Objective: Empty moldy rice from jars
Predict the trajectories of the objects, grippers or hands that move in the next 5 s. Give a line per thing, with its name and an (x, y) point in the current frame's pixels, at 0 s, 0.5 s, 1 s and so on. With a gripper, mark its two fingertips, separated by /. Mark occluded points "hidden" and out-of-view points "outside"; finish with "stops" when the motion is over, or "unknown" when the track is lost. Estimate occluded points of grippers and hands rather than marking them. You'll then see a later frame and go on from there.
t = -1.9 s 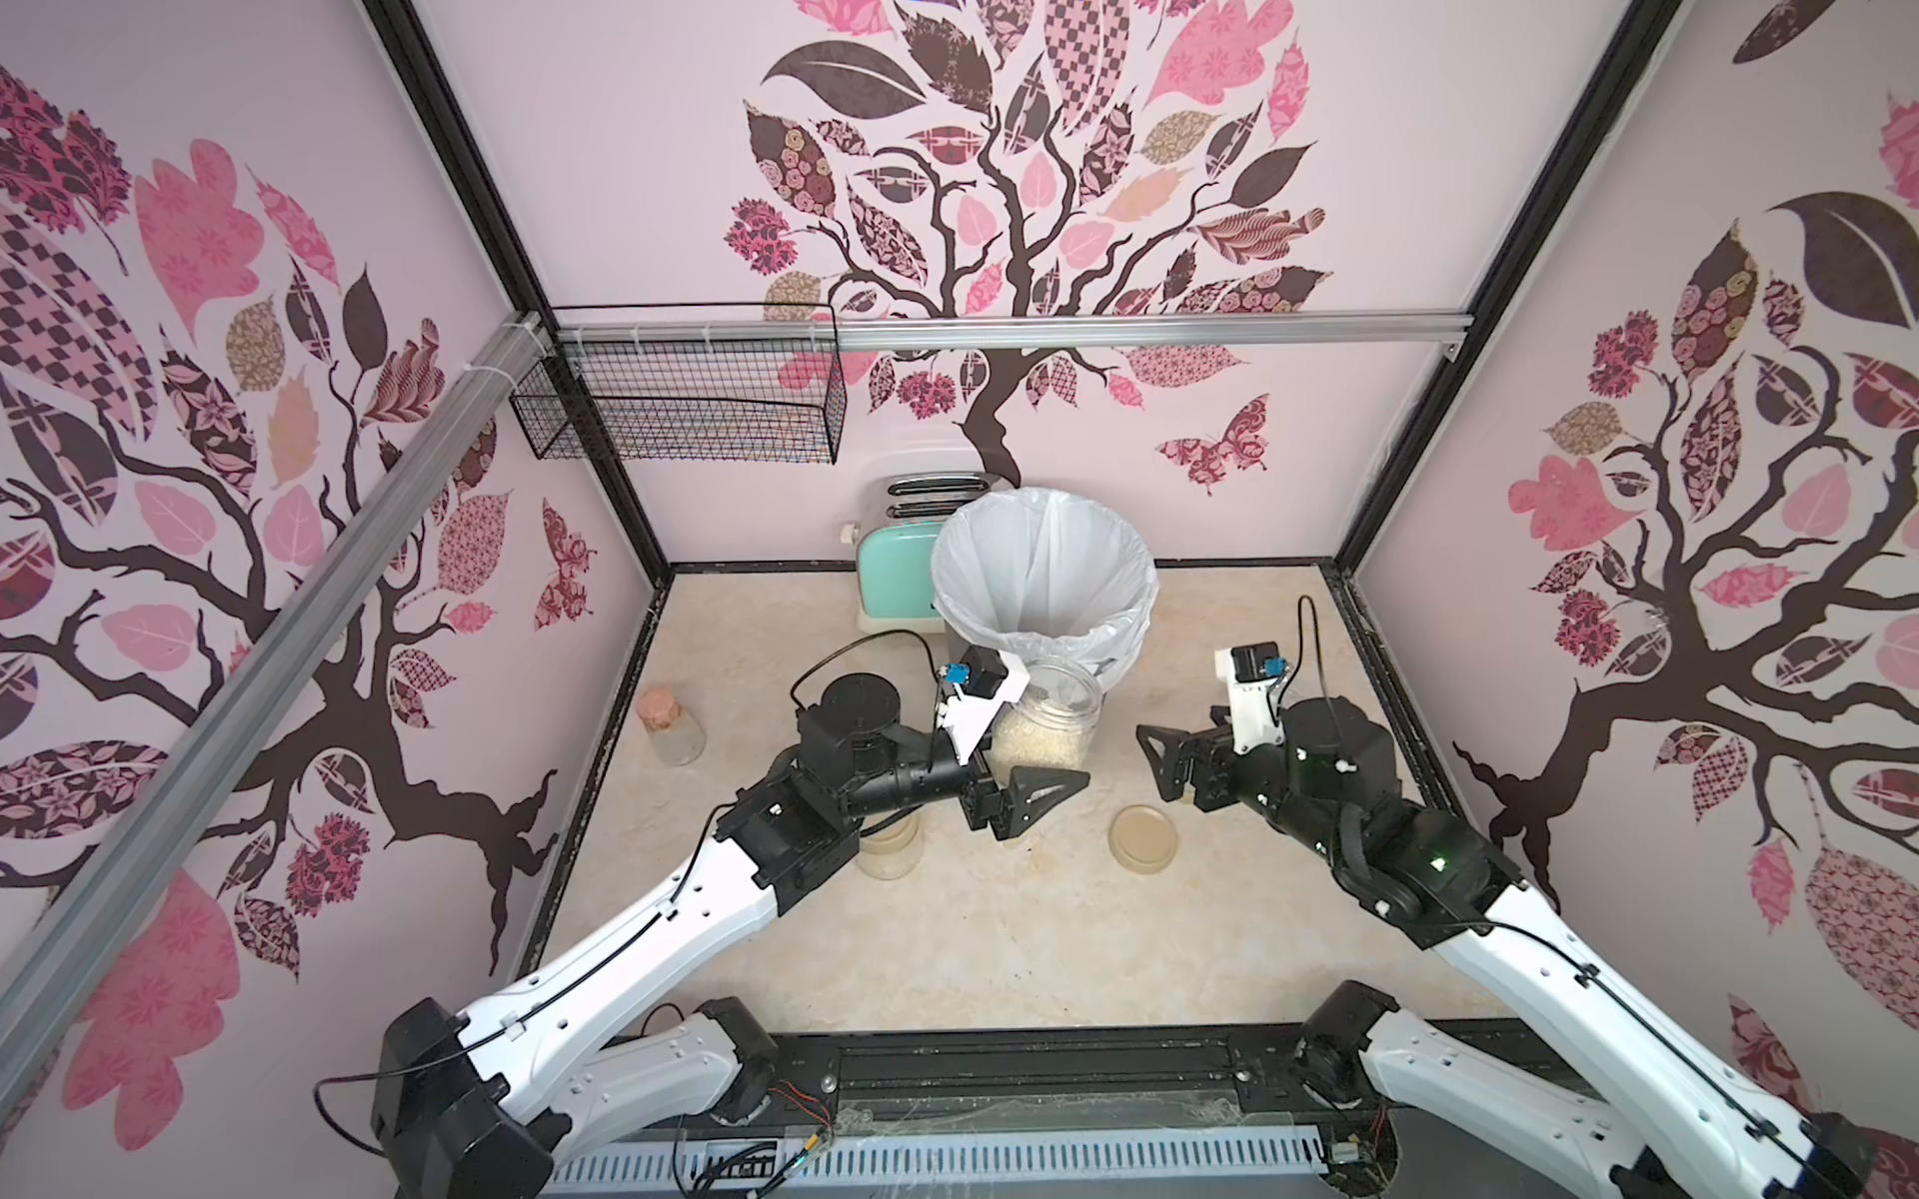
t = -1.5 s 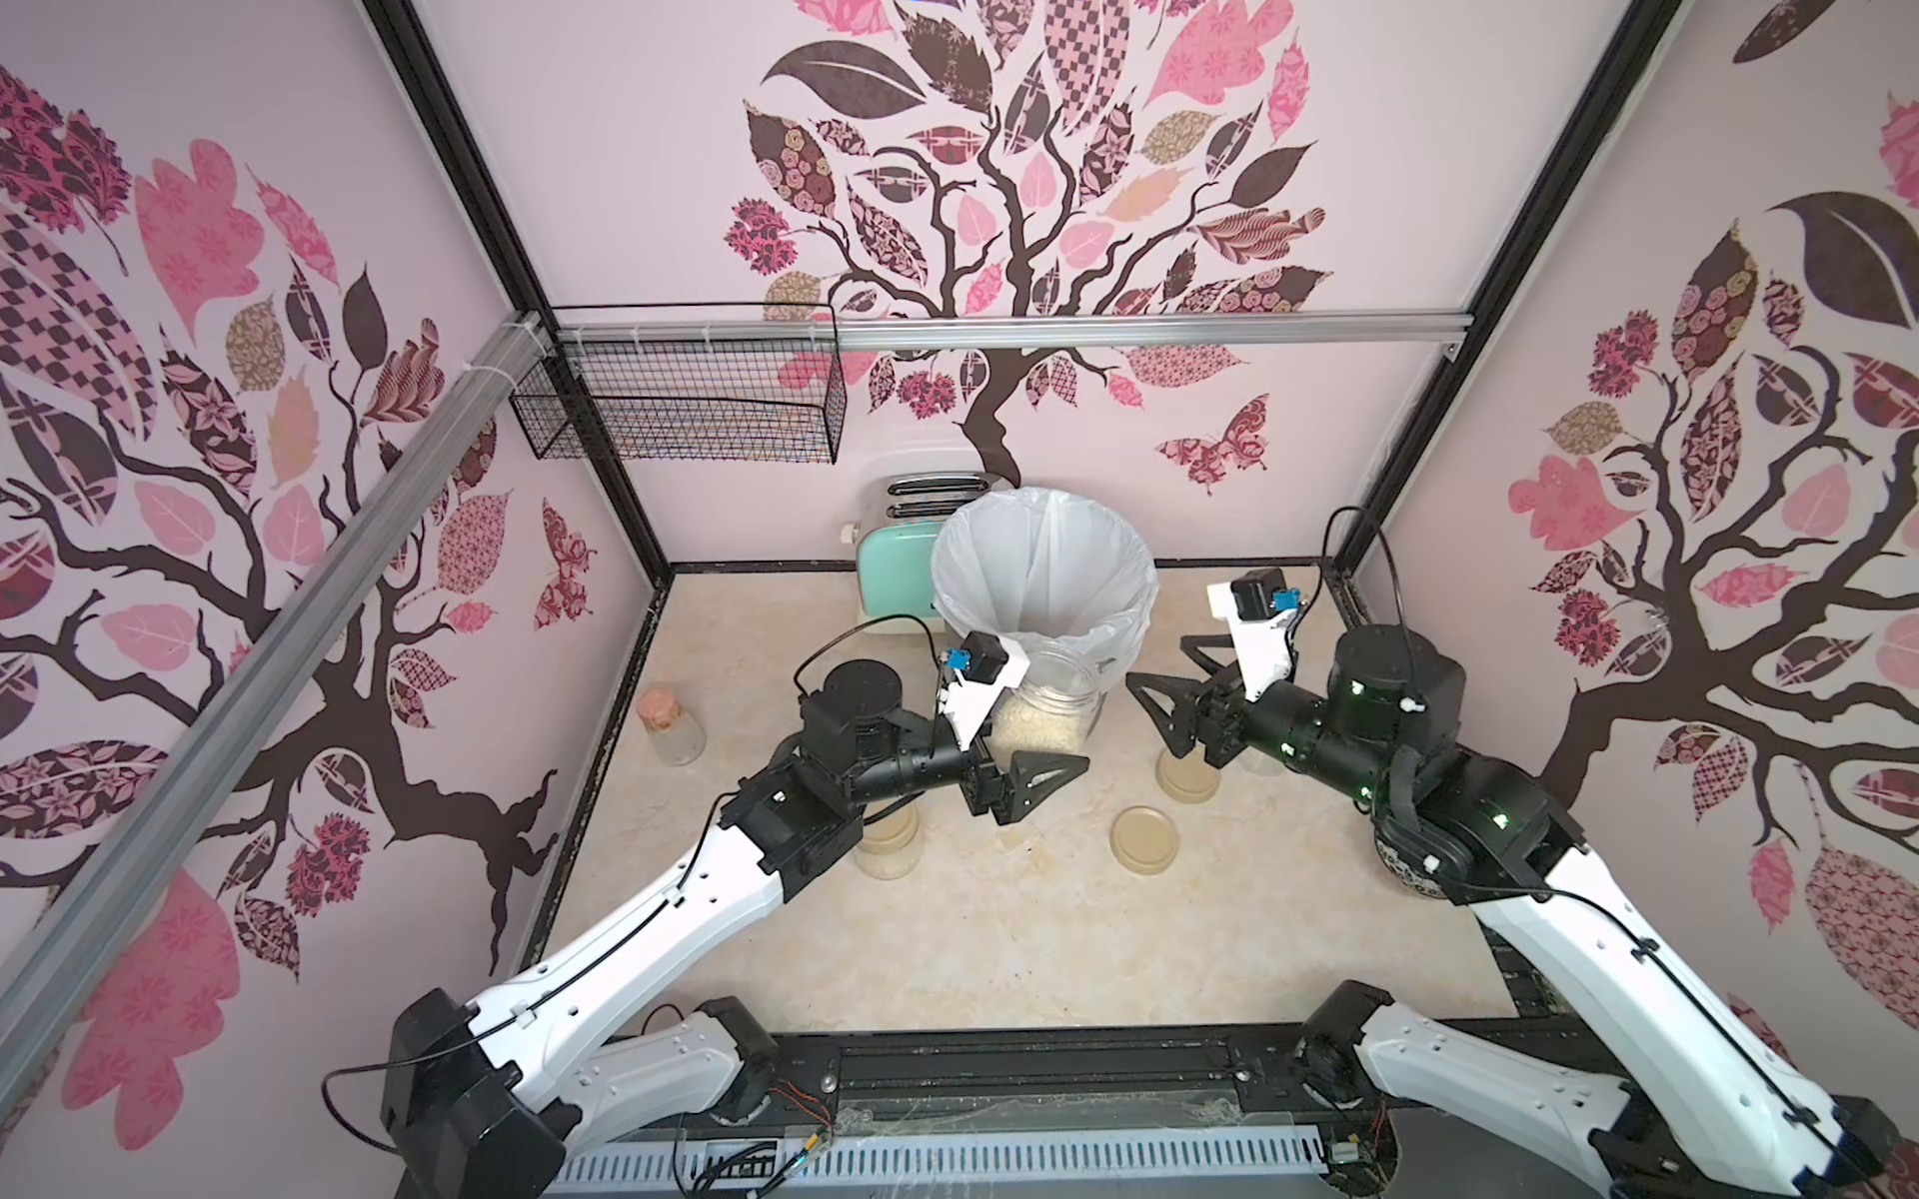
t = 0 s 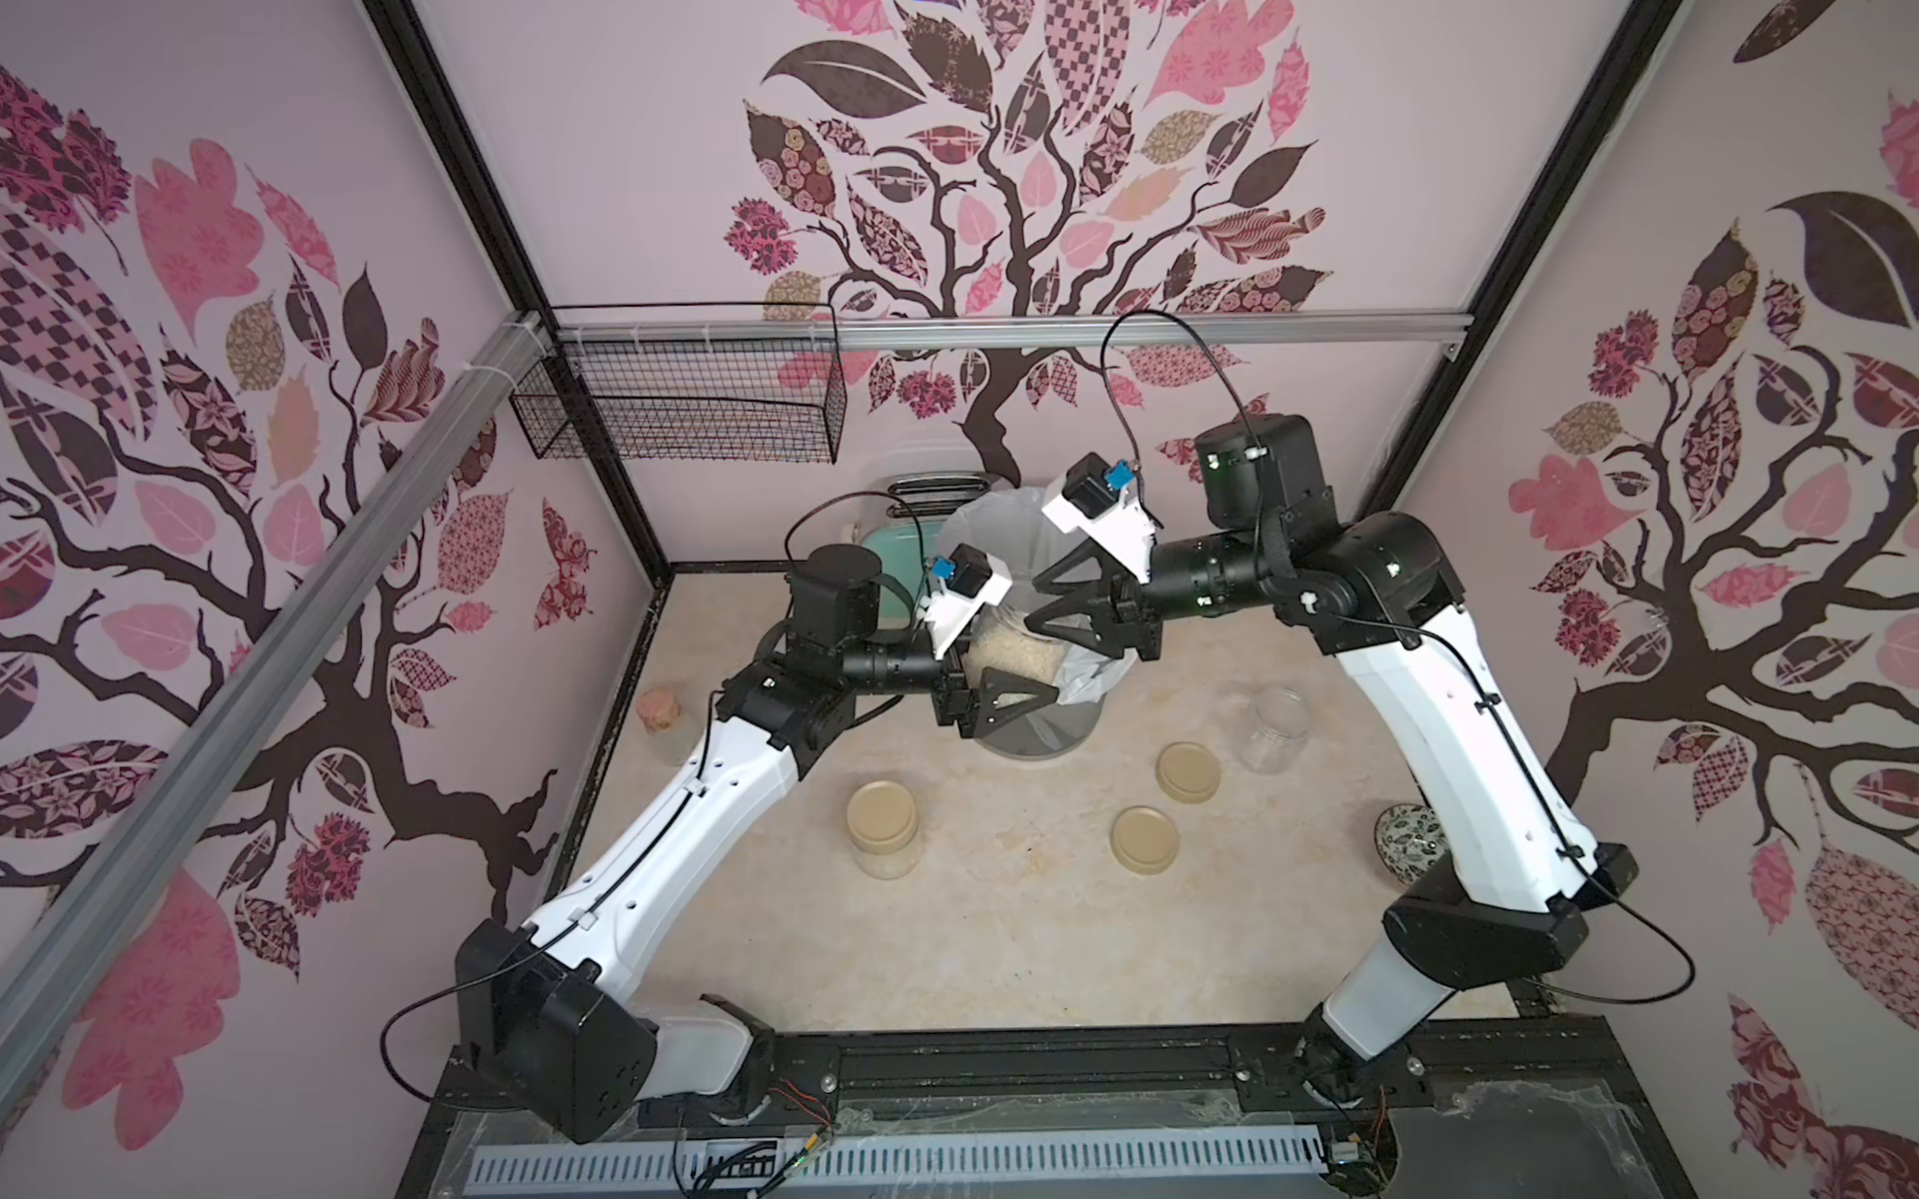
glass rice jar: (1026, 644) (1024, 644) (1021, 641) (1018, 637) (1014, 631) (1009, 625) (1009, 616) (1018, 599) (1028, 576) (1037, 554) (1039, 529)
robot's left gripper: (1032, 630)/(1054, 690) (1030, 638)/(1048, 699) (1039, 635)/(1052, 696) (1035, 633)/(1047, 696) (1018, 625)/(1032, 693) (1008, 617)/(1023, 687) (1001, 583)/(1026, 664) (991, 559)/(1022, 643) (943, 533)/(991, 602) (887, 494)/(917, 455) (955, 524)/(943, 452)
robot's right gripper: (1028, 624)/(1038, 587) (1029, 657)/(1035, 625) (1024, 656)/(1028, 630) (1020, 653)/(1023, 635) (1015, 658)/(1018, 645) (1009, 656)/(1011, 644) (999, 646)/(1001, 636) (1015, 626)/(1018, 619) (1022, 582)/(1026, 576) (1027, 567)/(1032, 561) (1032, 548)/(1038, 541)

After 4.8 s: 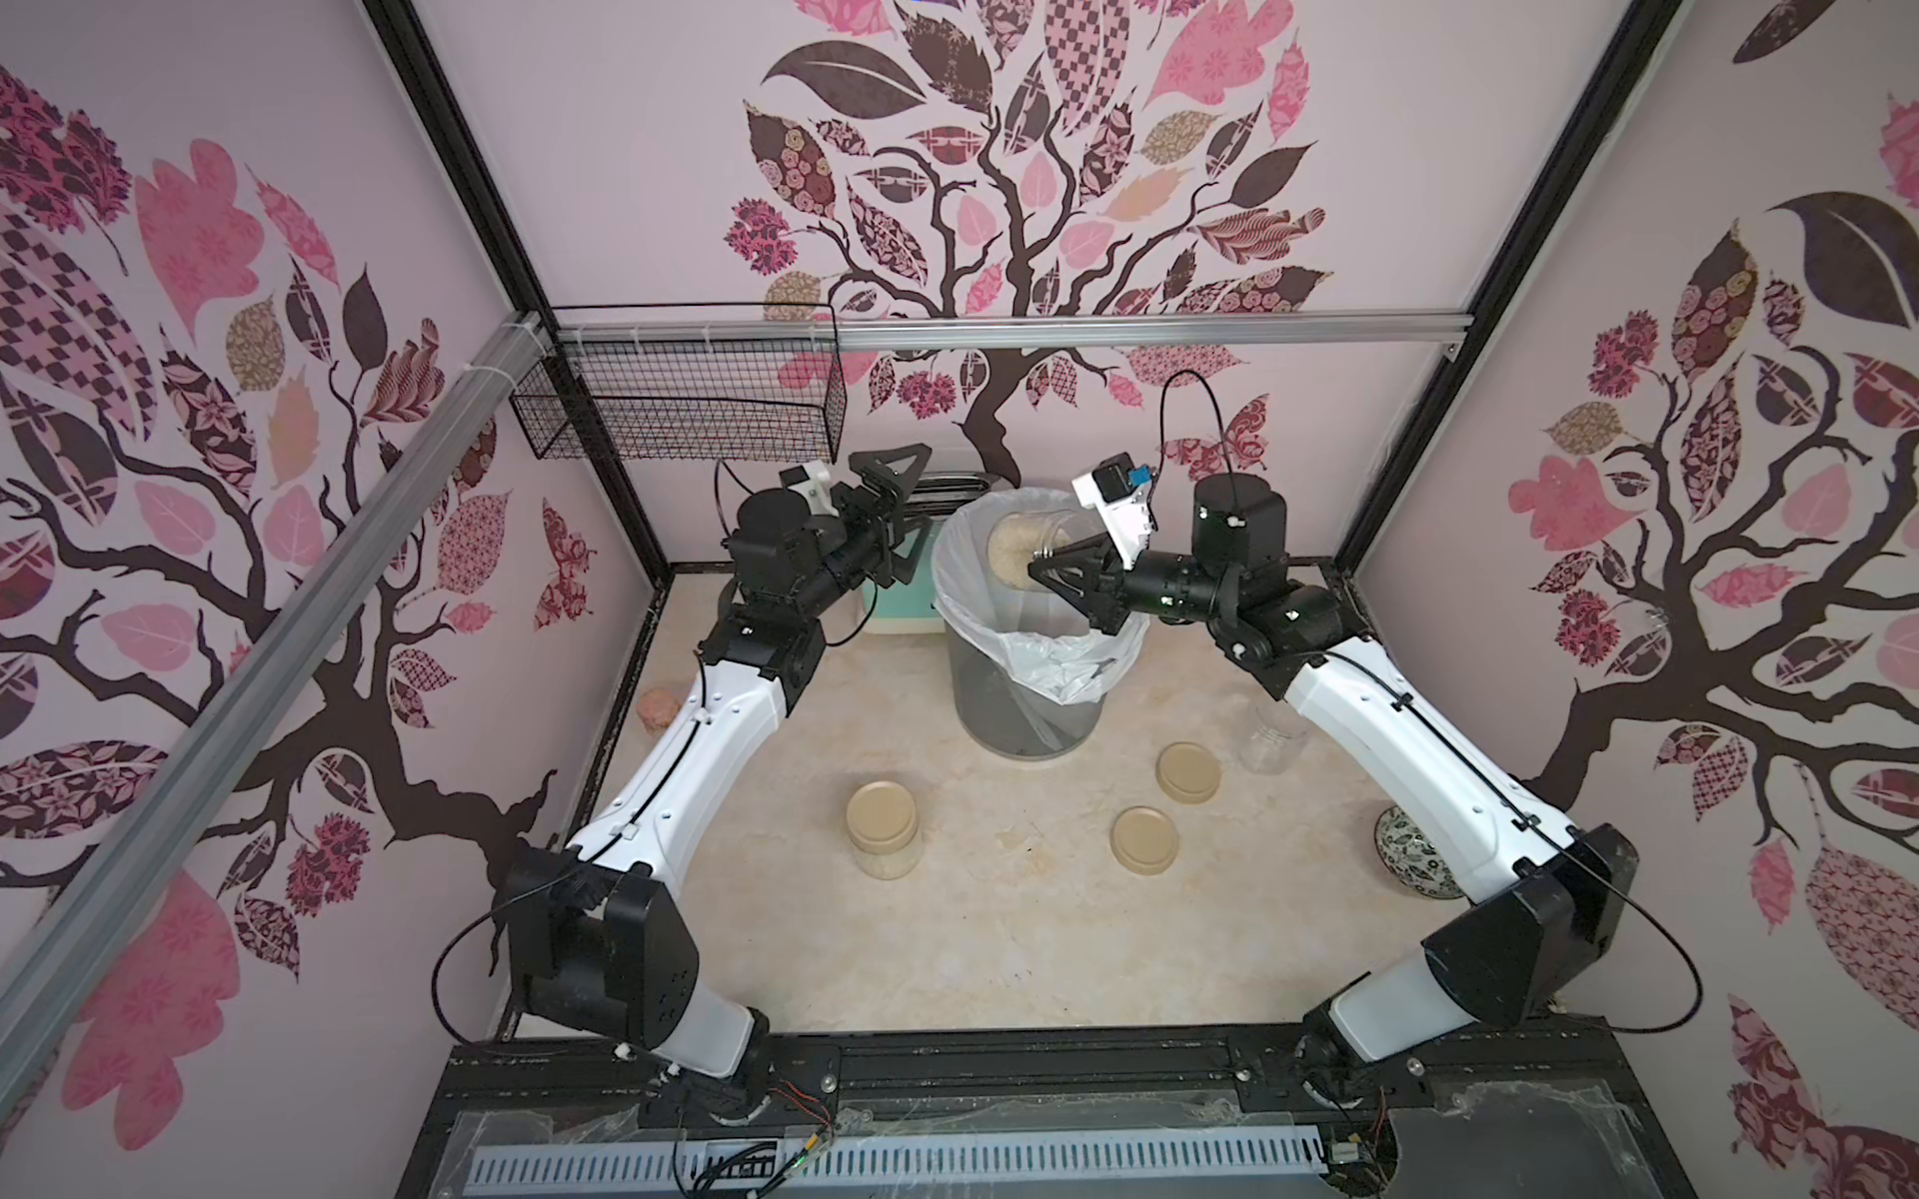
robot's left gripper: (928, 514)/(926, 448) (997, 529)/(979, 455) (1031, 544)/(1010, 469) (1058, 542)/(1036, 475) (1064, 542)/(1041, 476) (1030, 538)/(1008, 475) (1013, 535)/(1008, 473) (1014, 539)/(1023, 481) (1002, 539)/(1024, 487) (989, 539)/(1018, 491) (984, 523)/(1017, 477)
robot's right gripper: (1031, 566)/(1036, 560) (1033, 535)/(1039, 528) (1030, 545)/(1035, 538) (1028, 550)/(1033, 542) (1031, 555)/(1042, 538) (1045, 558)/(1091, 500) (1116, 584)/(1182, 544) (1128, 705)/(1188, 680) (1137, 741)/(1194, 719) stops

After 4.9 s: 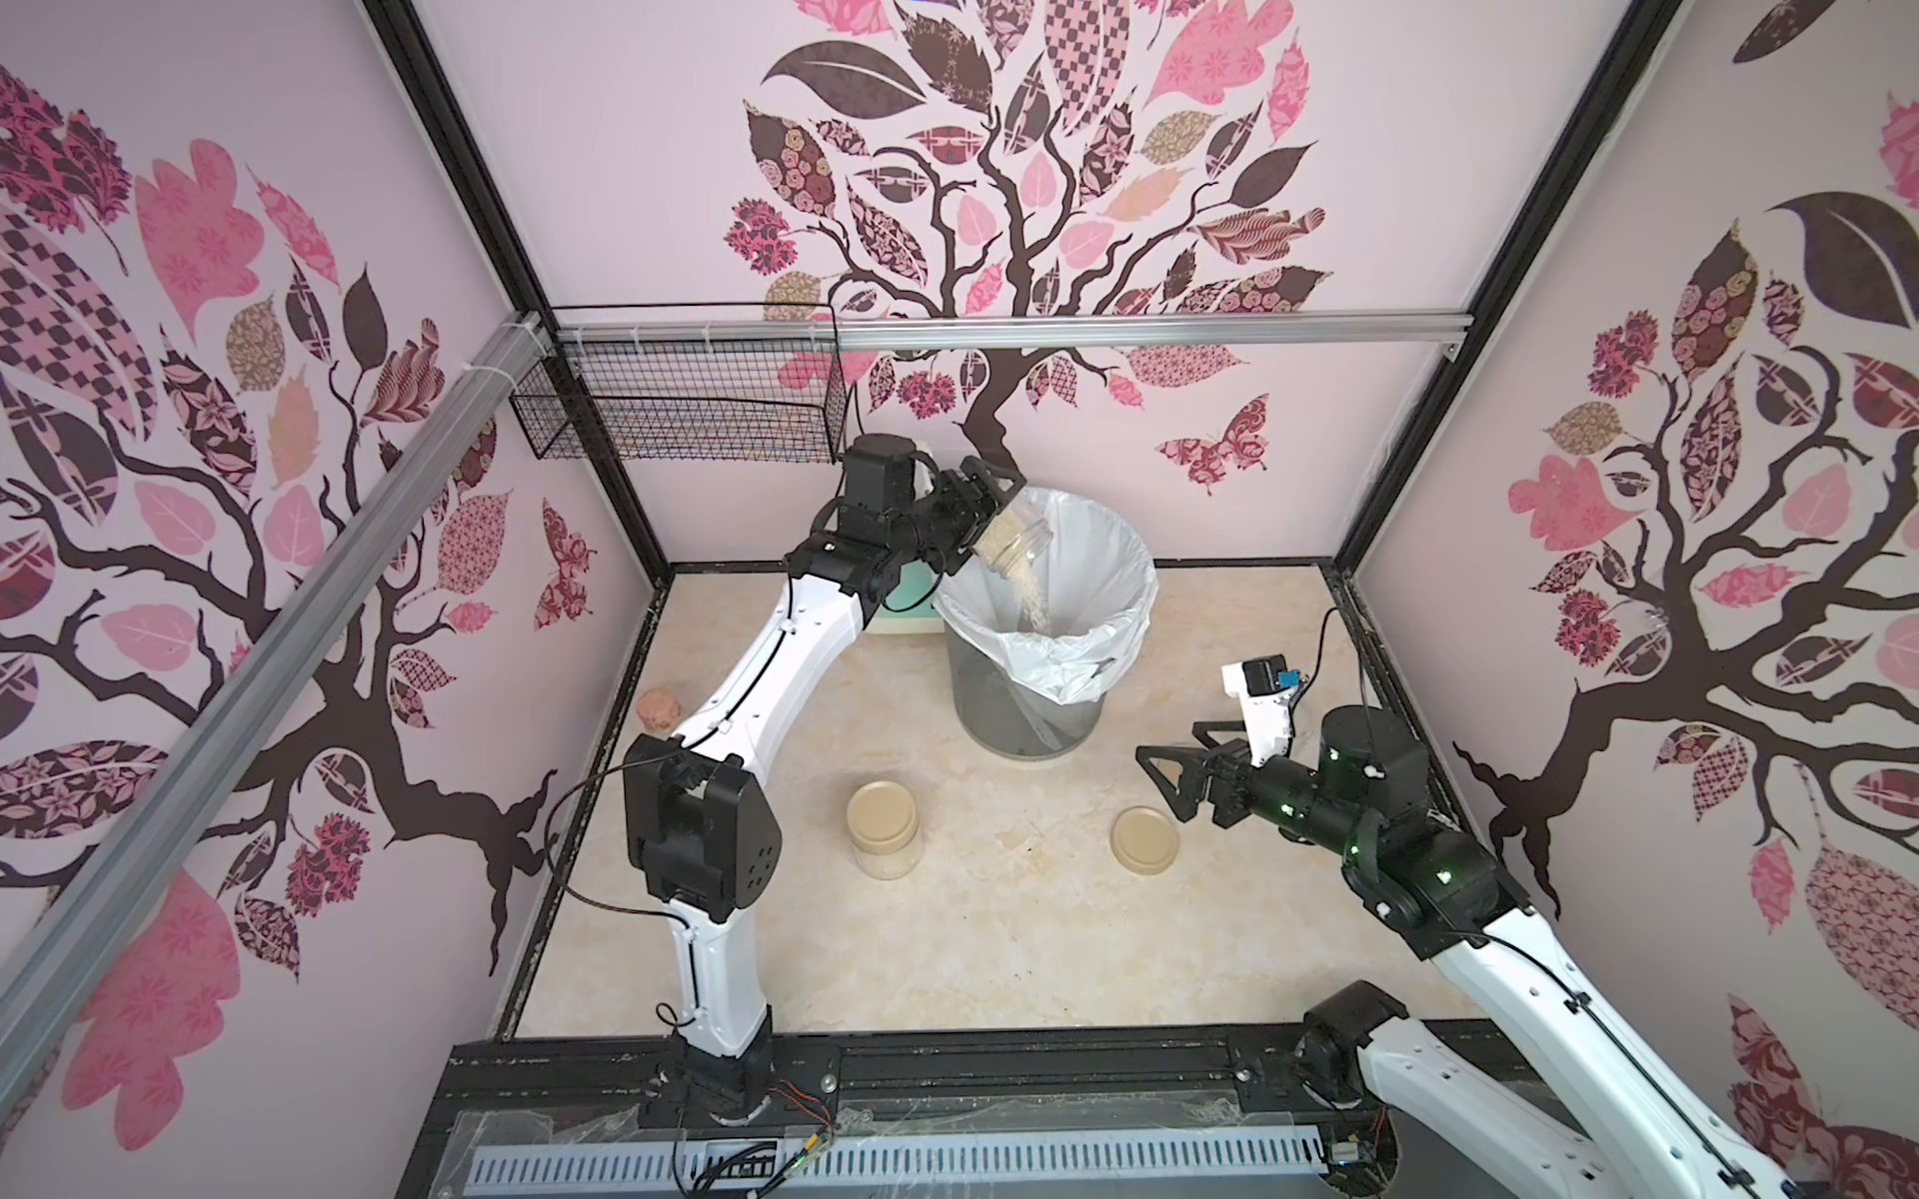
glass rice jar: (1007, 537) (1002, 537) (990, 533) (987, 519) (993, 516) (1007, 519) (1007, 522) (1011, 528) (1015, 536) (1034, 547) (1052, 547)
robot's left gripper: (985, 523)/(1017, 477) (978, 524)/(1013, 481) (962, 514)/(1003, 474) (963, 500)/(1009, 465) (974, 496)/(1025, 468) (983, 499)/(1039, 479) (983, 496)/(1040, 481) (984, 502)/(1045, 494) (979, 509)/(1043, 510) (997, 503)/(1066, 518) (1018, 491)/(1086, 522)
robot's right gripper: (1137, 752)/(1193, 729) (1143, 754)/(1198, 731) (1156, 781)/(1210, 761) (1167, 787)/(1220, 769) (1174, 793)/(1228, 778) (1176, 806)/(1231, 793) stops

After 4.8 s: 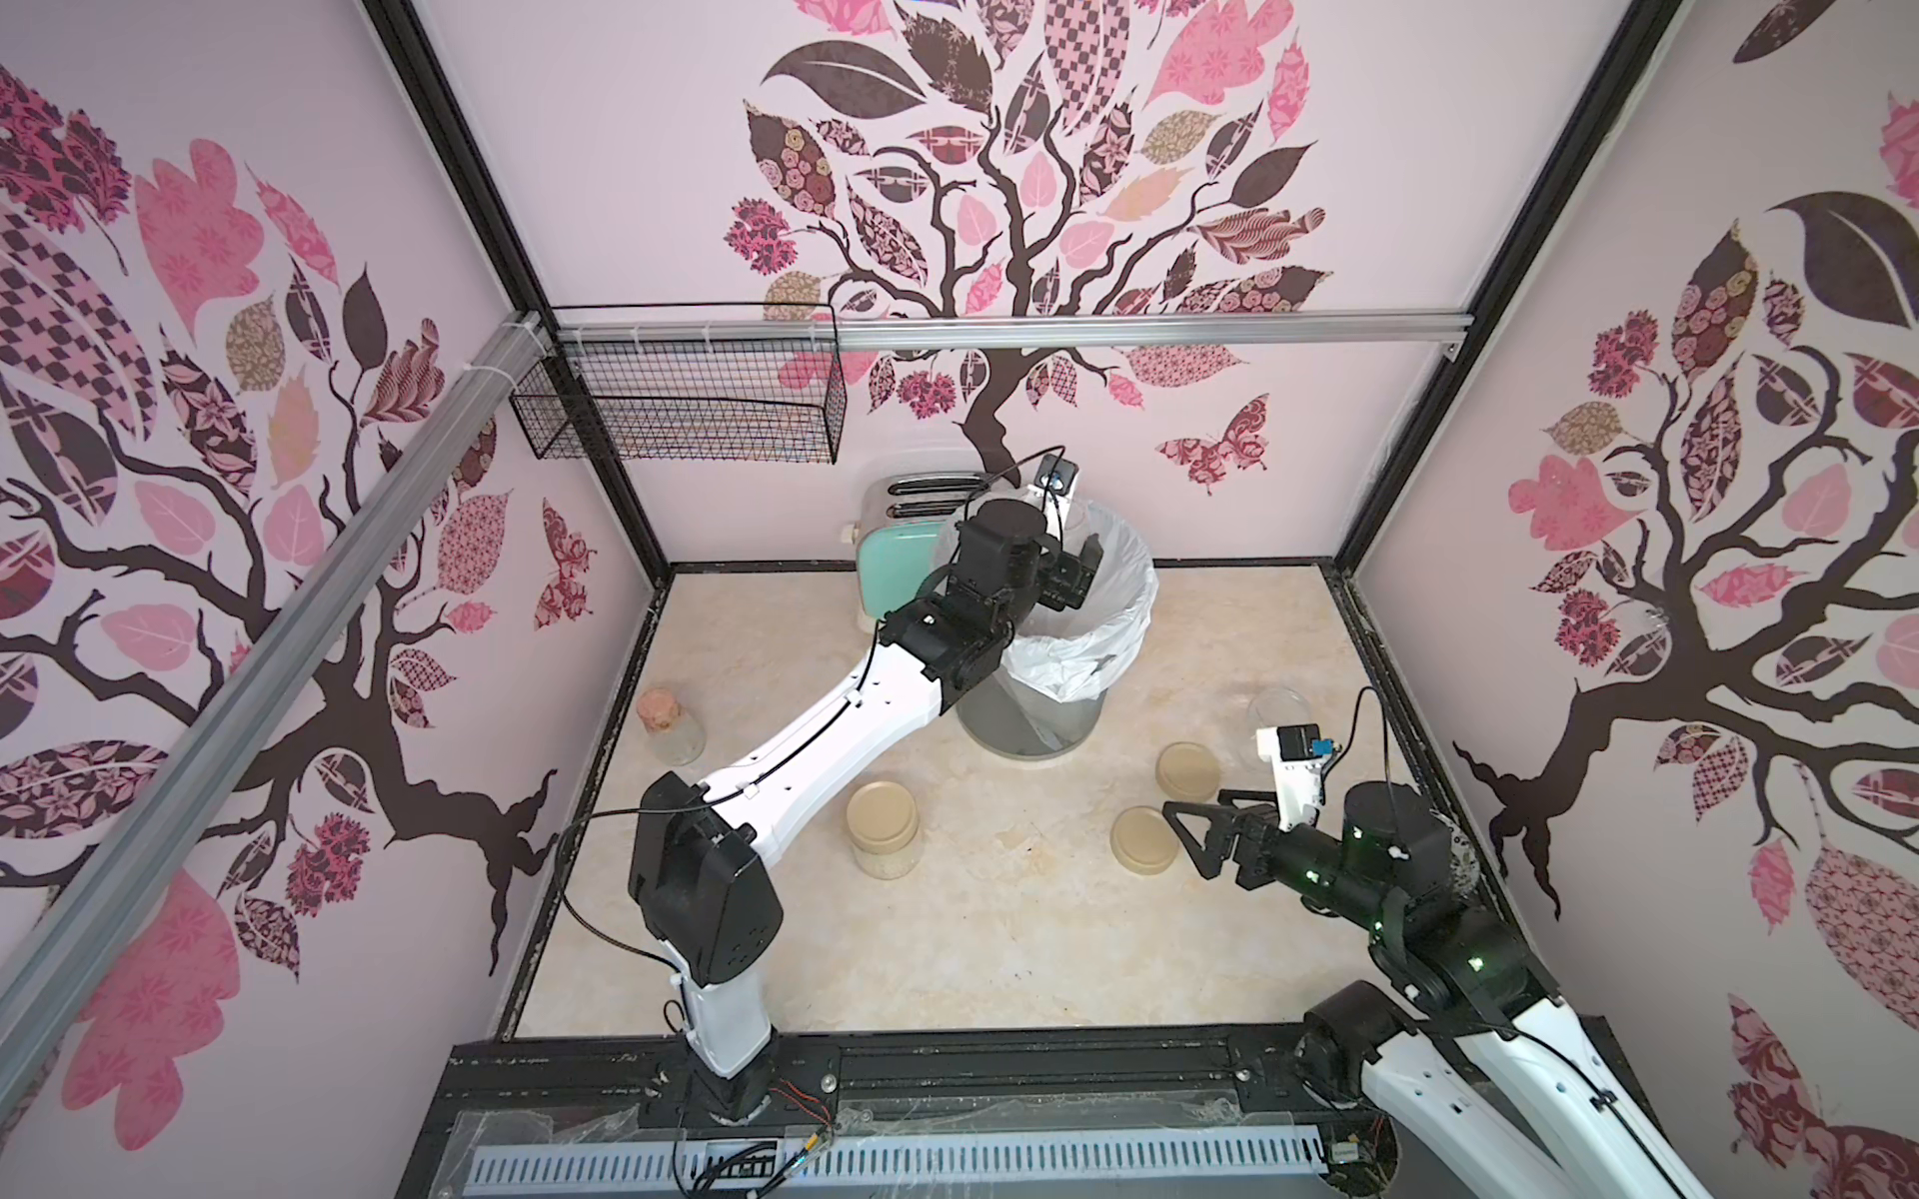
glass rice jar: (1052, 552) (1052, 540) (1043, 525) (1030, 515) (1023, 507) (1039, 508) (1055, 509) (1042, 495) (970, 472) stops
robot's left gripper: (1019, 505)/(1087, 533) (1016, 480)/(1083, 514) (1008, 487)/(1079, 503) (998, 483)/(1069, 496) (989, 479)/(1060, 492) (1037, 486)/(1107, 520) (1028, 472)/(1093, 513) (1019, 446)/(1090, 482) (936, 454)/(1008, 453) (938, 454)/(978, 430) (967, 455)/(976, 419)

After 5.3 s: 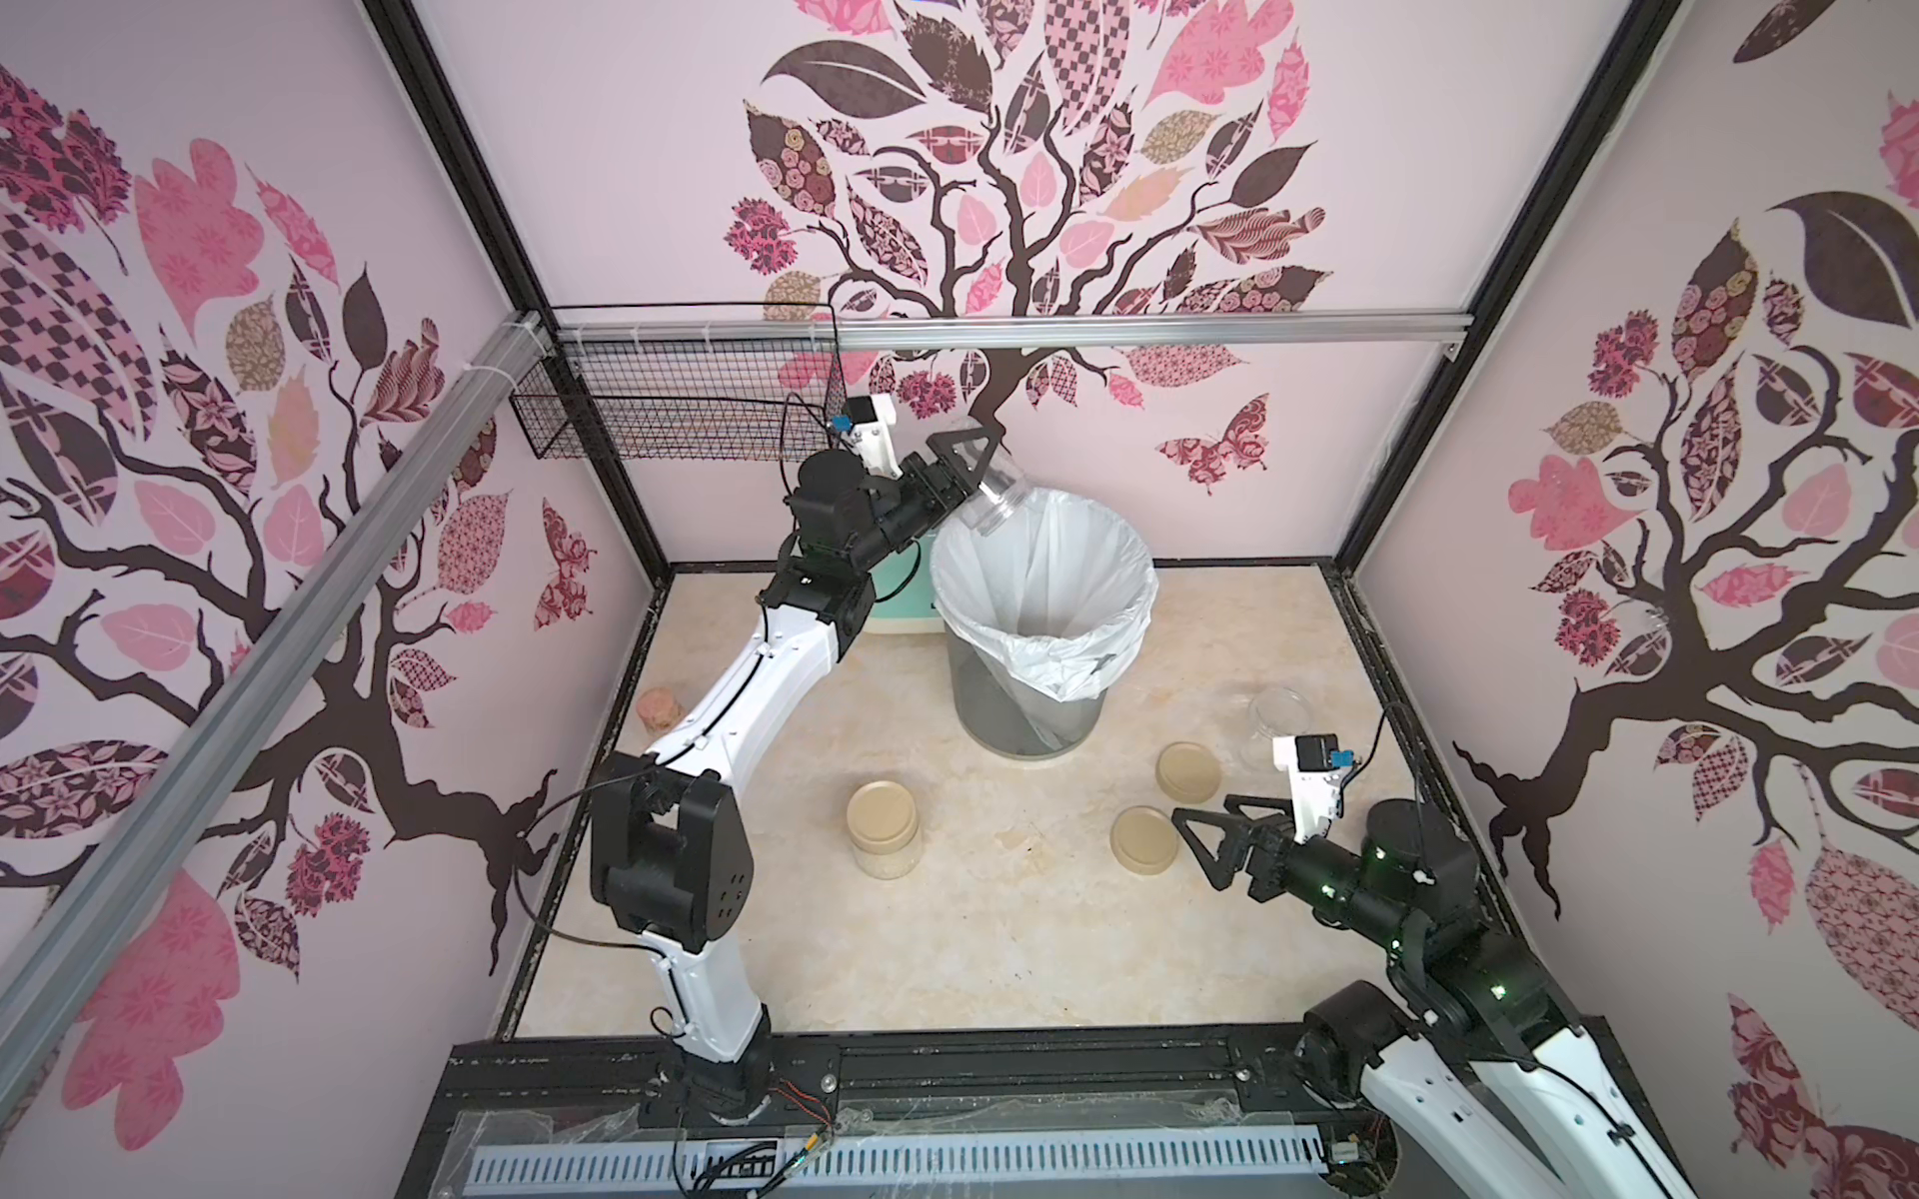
glass rice jar: (978, 486) (1034, 529) (1073, 565) (1043, 572) (1014, 579) (1031, 601) (1074, 616) (1115, 627) (1151, 630) (1195, 617) (1239, 604)
robot's left gripper: (966, 460)/(994, 432) (1045, 471)/(1110, 515) (1040, 495)/(1089, 545) (953, 464)/(1025, 466) (987, 538)/(1013, 496) (1055, 613)/(1065, 561) (1092, 628)/(1104, 577) (1118, 627)/(1131, 576) (1140, 636)/(1153, 584) (1134, 643)/(1148, 585) (1013, 622)/(1029, 567)
robot's right gripper: (1173, 814)/(1224, 802) (1172, 815)/(1222, 803) (1172, 815)/(1222, 803) (1168, 807)/(1212, 787) (1171, 729)/(1191, 695) (1144, 689)/(1160, 663) (1133, 676)/(1147, 653) (1128, 671)/(1140, 652) (1125, 658)/(1129, 652) (1130, 663)/(1134, 657) (1152, 642)/(1159, 639)

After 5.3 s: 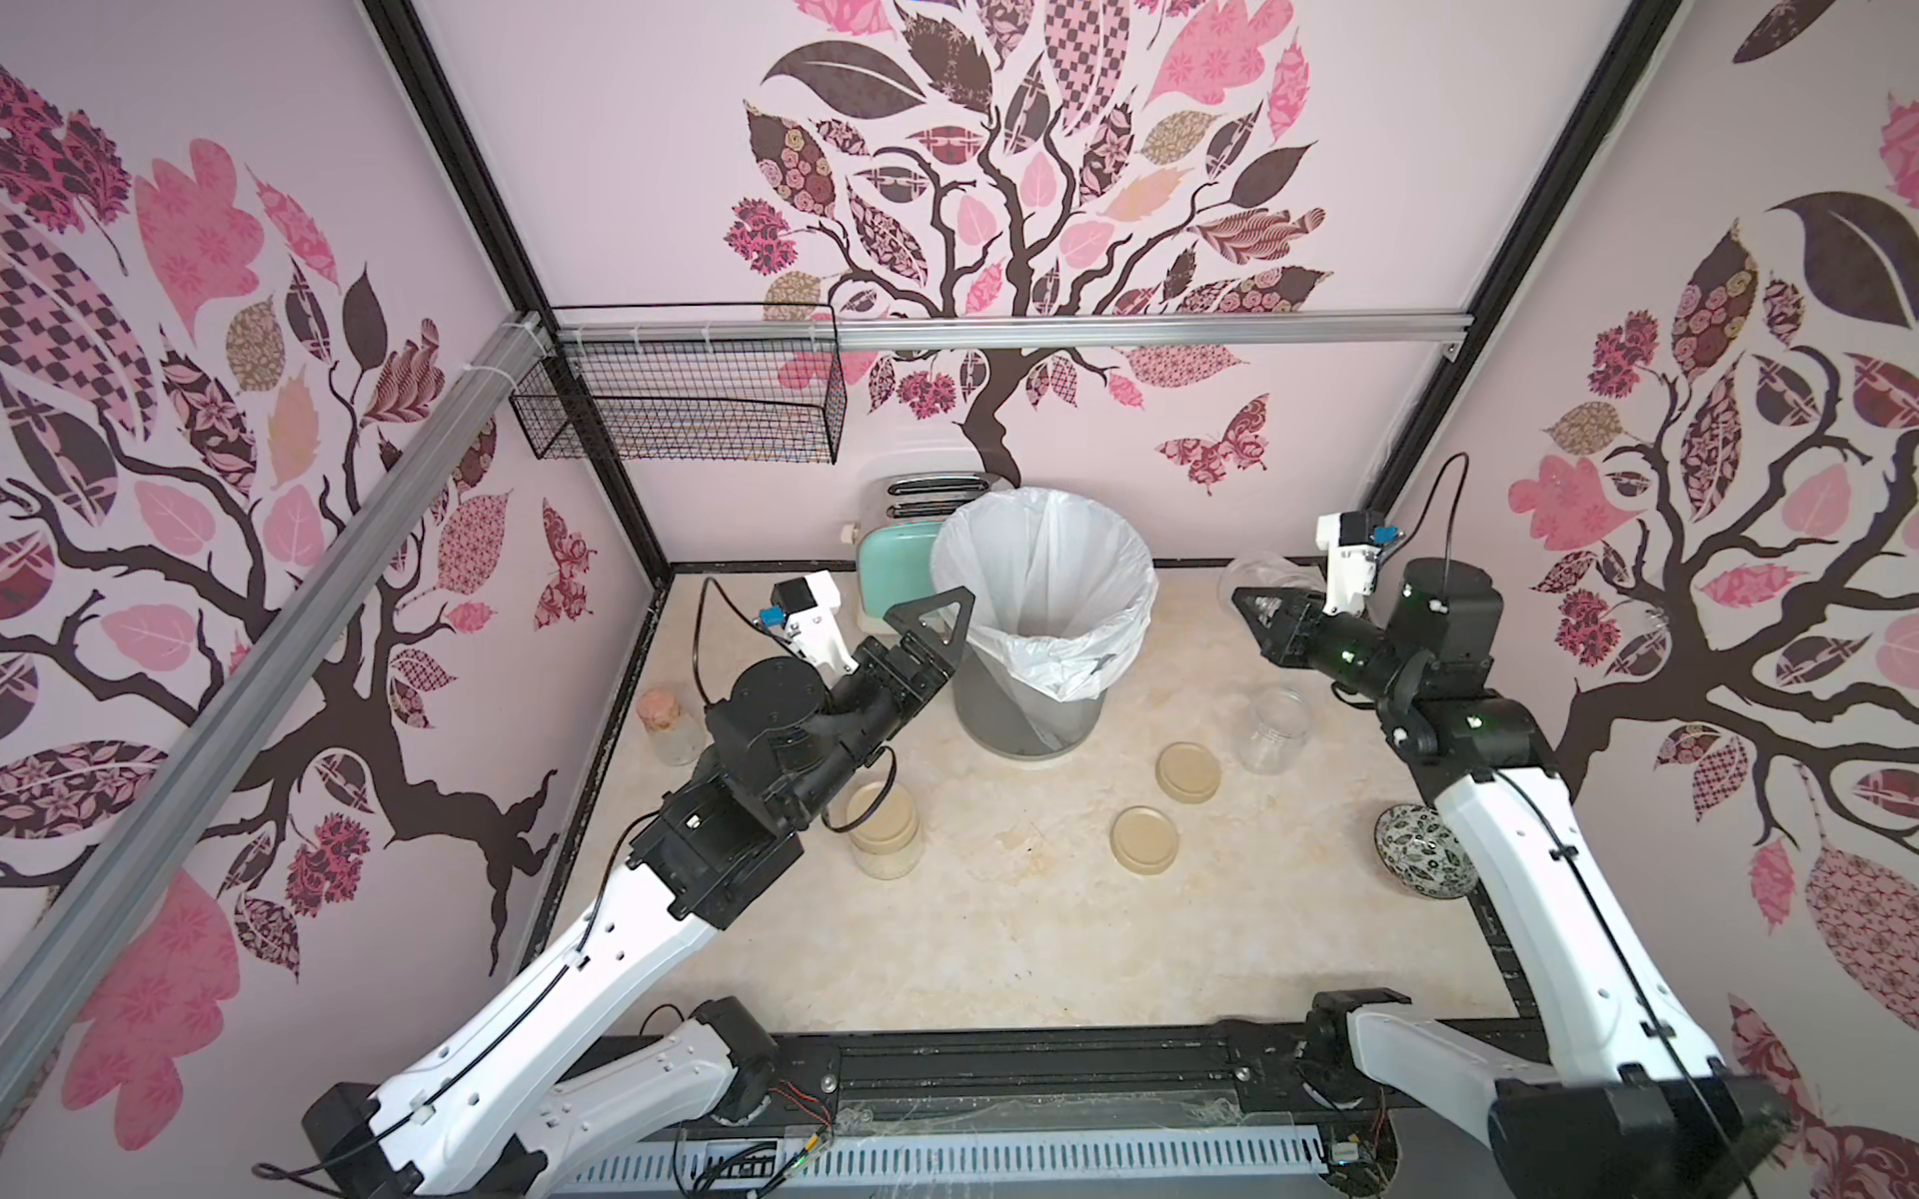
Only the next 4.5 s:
glass rice jar: (1265, 597) (1241, 602) (1190, 638) (1188, 668) stops
robot's left gripper: (938, 640)/(974, 597) (874, 686)/(931, 654) (842, 716)/(906, 689) (832, 733)/(898, 705) (833, 740)/(899, 712) (832, 741)/(898, 714) (793, 777)/(858, 744) (761, 841)/(823, 802) (755, 861)/(815, 823) (748, 863)/(810, 830)
robot's right gripper: (1233, 593)/(1242, 594) (1203, 600)/(1212, 603) (1157, 647)/(1165, 649) (1155, 673)/(1163, 675) (1155, 661)/(1185, 669) (1155, 611)/(1215, 624) (1122, 615)/(1194, 607) (1094, 708)/(1164, 679) (994, 810)/(1050, 751) (908, 859)/(956, 794)

